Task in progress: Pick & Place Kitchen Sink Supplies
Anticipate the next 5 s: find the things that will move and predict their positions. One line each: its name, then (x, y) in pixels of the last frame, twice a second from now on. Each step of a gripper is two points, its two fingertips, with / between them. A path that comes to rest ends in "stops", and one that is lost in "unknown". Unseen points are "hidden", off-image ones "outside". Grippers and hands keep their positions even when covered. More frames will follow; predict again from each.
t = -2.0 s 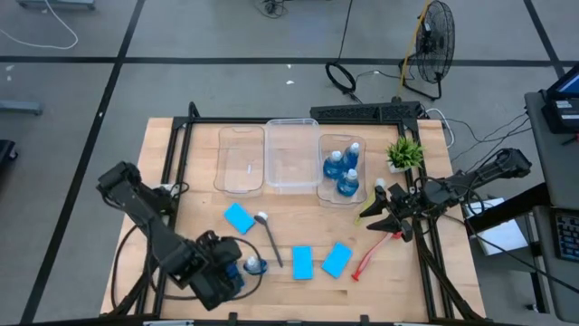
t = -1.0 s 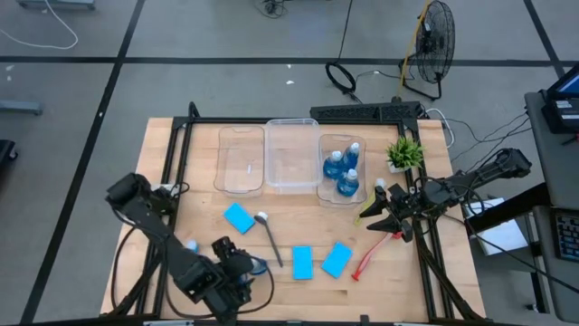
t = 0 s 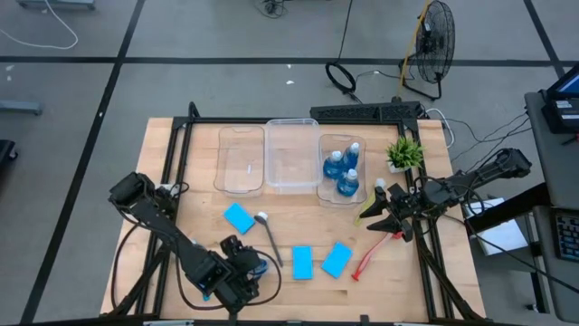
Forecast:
blue soap bottle: (255, 265) (255, 265) (255, 265) (255, 265) (255, 265) (255, 265) (263, 259) (273, 251) (291, 240) (314, 222) (320, 211)
robot's left gripper: (252, 253)/(261, 276) (251, 255)/(260, 278) (252, 254)/(260, 277) (253, 254)/(260, 277) (255, 251)/(262, 272) (256, 257)/(260, 267) (260, 252)/(263, 262) (277, 244)/(276, 256) (286, 232)/(287, 243) (317, 205)/(320, 215) (319, 198)/(323, 208)
robot's right gripper: (367, 228)/(361, 218) (369, 231)/(362, 221) (369, 231)/(362, 221) (369, 231)/(362, 221) (369, 231)/(362, 221) (369, 231)/(362, 220) (369, 231)/(362, 220) (369, 231)/(362, 220) (370, 230)/(362, 220) (378, 223)/(368, 214) (366, 197)/(362, 187)

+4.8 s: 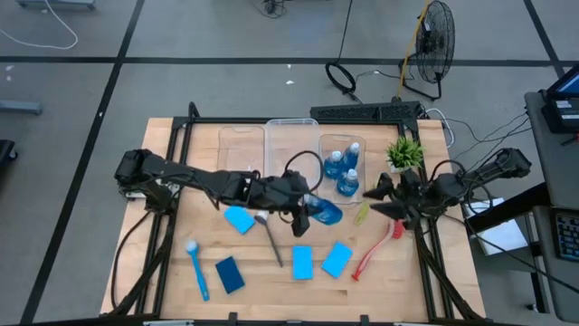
blue soap bottle: (321, 209) (318, 213) (316, 216) (316, 217) (316, 217) (316, 217) (316, 217) (316, 217) (317, 217) (319, 210) (327, 177)
robot's left gripper: (319, 198)/(323, 207) (317, 201)/(320, 212) (316, 205)/(317, 216) (315, 207)/(317, 217) (315, 207)/(317, 217) (316, 206)/(317, 217) (316, 206)/(318, 217) (316, 206)/(318, 216) (315, 200)/(319, 217) (312, 189)/(319, 213) (293, 174)/(300, 196)
robot's right gripper: (370, 206)/(364, 196) (358, 201)/(356, 191) (352, 219)/(346, 207) (341, 222)/(337, 205) (329, 219)/(327, 201) (324, 221)/(322, 204) (320, 224)/(317, 208) (318, 220)/(315, 211) (318, 220)/(316, 215) (319, 214)/(318, 210) (328, 177)/(330, 172)

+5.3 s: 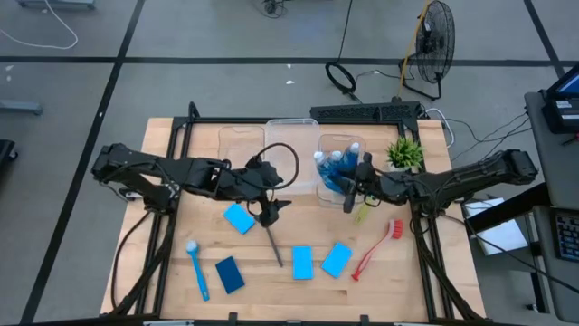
blue soap bottle: (329, 174) (340, 177) (341, 178) (341, 179) (337, 179) (335, 178) (334, 180) (333, 182) (329, 186) (335, 194) (339, 197)
robot's left gripper: (284, 180)/(291, 201) (275, 170)/(283, 191) (253, 160)/(262, 178) (250, 161)/(258, 179) stops
robot's right gripper: (329, 176)/(331, 171) (339, 178)/(342, 174) (347, 179)/(349, 175) (340, 181)/(343, 177) (337, 180)/(340, 177) (335, 181)/(338, 177) (334, 182)/(339, 178) (331, 186)/(336, 180) (328, 192)/(333, 185) stops

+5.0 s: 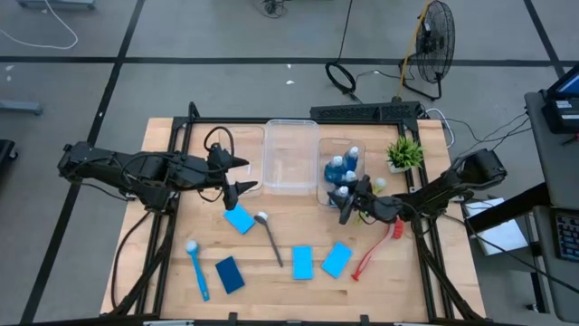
robot's left gripper: (251, 162)/(258, 182) (251, 163)/(257, 181) (251, 162)/(258, 182) (251, 162)/(258, 181) (251, 162)/(258, 181) (251, 162)/(258, 181) (249, 184)/(257, 199) (238, 206)/(250, 215) (223, 223)/(239, 229) (226, 216)/(241, 223) (229, 218)/(243, 226)
robot's right gripper: (328, 192)/(334, 184) (332, 187)/(338, 176) (349, 181)/(353, 169) (359, 178)/(361, 166) (358, 179)/(360, 167) stops

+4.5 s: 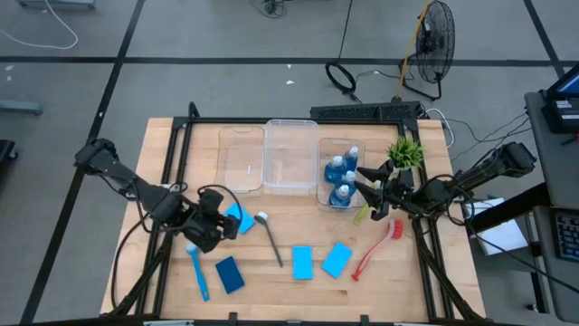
robot's left gripper: (226, 216)/(241, 223) (229, 218)/(243, 226) (192, 245)/(211, 246) (186, 254)/(205, 253) (187, 258)/(205, 257) (187, 253)/(205, 252) (188, 253)/(204, 252) (191, 253)/(201, 252) (197, 251)/(199, 251) (202, 247)/(205, 247) (202, 247)/(205, 246)

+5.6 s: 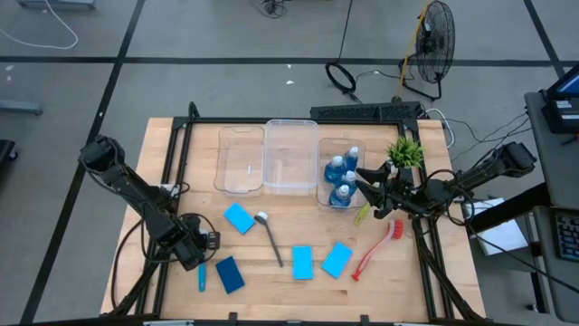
blue dish brush: (202, 261) (196, 254) (218, 232) (241, 210) (268, 184) (288, 149) (292, 144) (297, 149) (295, 153) (294, 157) (294, 160)
robot's left gripper: (202, 247)/(204, 247) (200, 241)/(203, 241) (221, 223)/(223, 223) (249, 198)/(251, 198) (276, 175)/(277, 176) (293, 134)/(294, 134) (295, 133)/(297, 133) (299, 138)/(301, 139) (298, 144)/(300, 145) (297, 148)/(299, 149) (298, 150)/(303, 154)

